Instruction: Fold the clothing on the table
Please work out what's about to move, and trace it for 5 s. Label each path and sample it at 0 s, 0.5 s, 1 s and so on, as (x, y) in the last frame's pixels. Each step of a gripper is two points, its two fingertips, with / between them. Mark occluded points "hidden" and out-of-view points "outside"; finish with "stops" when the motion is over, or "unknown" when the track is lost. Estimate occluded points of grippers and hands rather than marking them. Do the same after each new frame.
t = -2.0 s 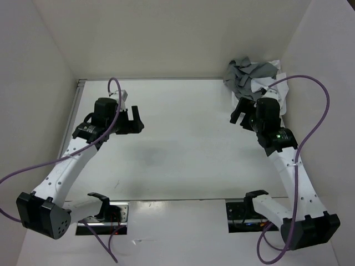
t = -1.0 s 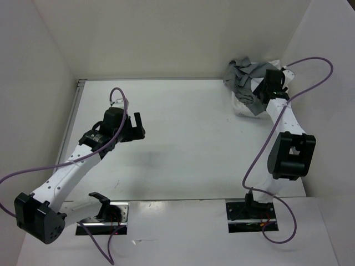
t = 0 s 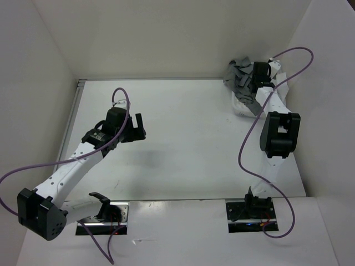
small white garment: (265, 86) (265, 86) (265, 86) (265, 86) (237, 77) (201, 113) (195, 164) (192, 163) (200, 147) stops
robot's left gripper: (127, 135)/(145, 133) (127, 135)/(145, 133) (127, 135)/(145, 133) (127, 137)/(146, 134) (129, 135)/(148, 134) (129, 135)/(148, 134) (130, 138)/(147, 136) (130, 138)/(147, 135) (136, 140)/(153, 136) (147, 145)/(160, 144) (145, 144)/(161, 143)
robot's right gripper: (255, 86)/(259, 88) (253, 82)/(258, 86) (253, 87)/(259, 90) (253, 93)/(253, 93) (235, 49)/(235, 49) (215, 82)/(215, 82) (197, 141)/(197, 141) (191, 140)/(191, 140) (204, 105)/(213, 107) (220, 95)/(236, 96) (224, 125)/(242, 128)

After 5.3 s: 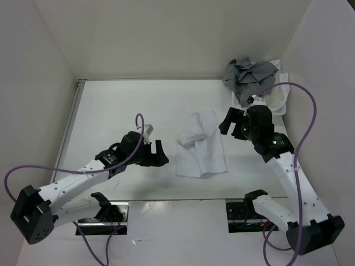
small white garment: (202, 148) (202, 148) (202, 148) (202, 147) (193, 145) (193, 145) (192, 144) (186, 139) (181, 144) (177, 160) (180, 105)
robot's left gripper: (153, 159)/(168, 160) (172, 172)/(187, 175) (177, 169)/(186, 171) (176, 163)/(176, 163) (164, 156)/(164, 156) (164, 157)/(164, 157) (162, 156)/(162, 156) (159, 154)/(159, 154) (148, 138)/(148, 138) (152, 150)/(152, 150) (151, 96)/(151, 96)
robot's right gripper: (220, 126)/(238, 130) (215, 136)/(229, 139) (216, 137)/(226, 139) (213, 145)/(224, 148) (206, 156)/(215, 159) (204, 163)/(213, 167) (210, 167)/(218, 171) (210, 163)/(210, 163) (212, 150)/(212, 150) (206, 152)/(206, 152) (213, 93)/(213, 93)

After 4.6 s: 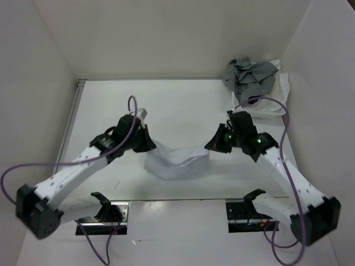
small white garment: (177, 162) (180, 98) (179, 87) (180, 107) (182, 130) (183, 133) (186, 127) stops
robot's left gripper: (155, 146)/(155, 146) (149, 88)/(149, 88) (144, 59)/(144, 59) (144, 127)/(144, 127) (146, 146)/(146, 146) (149, 131)/(149, 131) (160, 114)/(160, 114) (159, 110)/(171, 103) (163, 94)/(175, 88) (154, 111)/(154, 111) (155, 129)/(155, 129)
robot's right gripper: (206, 146)/(206, 146) (214, 86)/(214, 86) (214, 71)/(214, 71) (205, 118)/(205, 118) (207, 155)/(207, 155) (208, 152)/(208, 152) (212, 134)/(212, 134) (211, 123)/(217, 128) (214, 99)/(214, 99) (205, 141)/(205, 141) (206, 146)/(206, 146)

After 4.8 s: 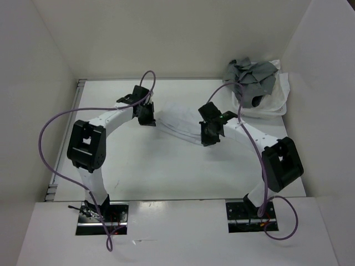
small white garment: (187, 126) (187, 124) (187, 123) (188, 124) (188, 124) (188, 124) (187, 124) (187, 123) (189, 124) (193, 127) (198, 126)
robot's left gripper: (155, 125)/(155, 125) (158, 116)/(158, 116) (161, 115)/(161, 115) (158, 105)/(158, 105) (167, 121)/(167, 121) (175, 96)/(175, 96) (167, 107)/(167, 107) (167, 116)/(167, 116) (162, 108)/(162, 108) (158, 110)/(158, 110) (158, 114)/(158, 114)
robot's right gripper: (205, 145)/(205, 145) (205, 134)/(205, 134) (213, 127)/(213, 127) (219, 105)/(219, 105) (205, 120)/(205, 120) (202, 125)/(207, 125) (208, 134)/(222, 137) (211, 134)/(219, 137) (212, 134)/(212, 134) (222, 141)/(222, 141) (217, 116)/(217, 116)

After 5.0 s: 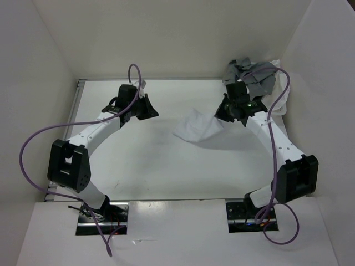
small white garment: (199, 126) (197, 129) (197, 130) (189, 129) (185, 129) (184, 129) (183, 129) (184, 131) (187, 136) stops
robot's left gripper: (158, 114)/(158, 114) (175, 119)/(175, 119) (190, 133)/(190, 133) (175, 119)/(175, 119) (165, 122)/(165, 122) (163, 125)/(163, 125) (169, 120)/(169, 120) (185, 142)/(185, 142) (183, 143)/(183, 143) (186, 149)/(186, 149) (186, 149)/(186, 149)
robot's right gripper: (216, 116)/(216, 116) (211, 124)/(211, 124) (214, 128)/(214, 128) (198, 122)/(198, 122) (187, 117)/(187, 117) (179, 110)/(179, 110) (192, 133)/(192, 133) (198, 144)/(198, 144) (201, 147)/(201, 147) (202, 146)/(202, 146) (187, 129)/(187, 129)

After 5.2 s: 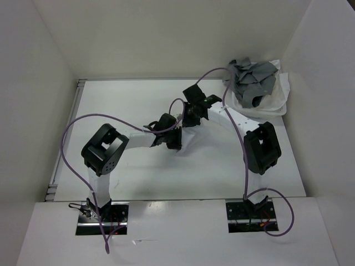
small white garment: (186, 136) (183, 135) (177, 129) (177, 129) (177, 129) (177, 129) (175, 129) stops
robot's left gripper: (186, 149)/(186, 149) (176, 138)/(176, 138) (161, 131)/(161, 131) (158, 135)/(158, 135) (168, 131)/(168, 131) (167, 129)/(167, 129) (157, 115)/(157, 115) (167, 113)/(167, 113) (167, 131)/(167, 131) (161, 120)/(161, 120) (156, 105)/(156, 105)
robot's right gripper: (183, 126)/(183, 126) (182, 124)/(182, 124) (174, 119)/(174, 119) (157, 111)/(163, 112) (173, 102)/(173, 102) (179, 114)/(179, 114) (182, 128)/(182, 128) (181, 128)/(181, 128) (181, 128)/(181, 128) (182, 128)/(182, 128) (182, 123)/(182, 124)

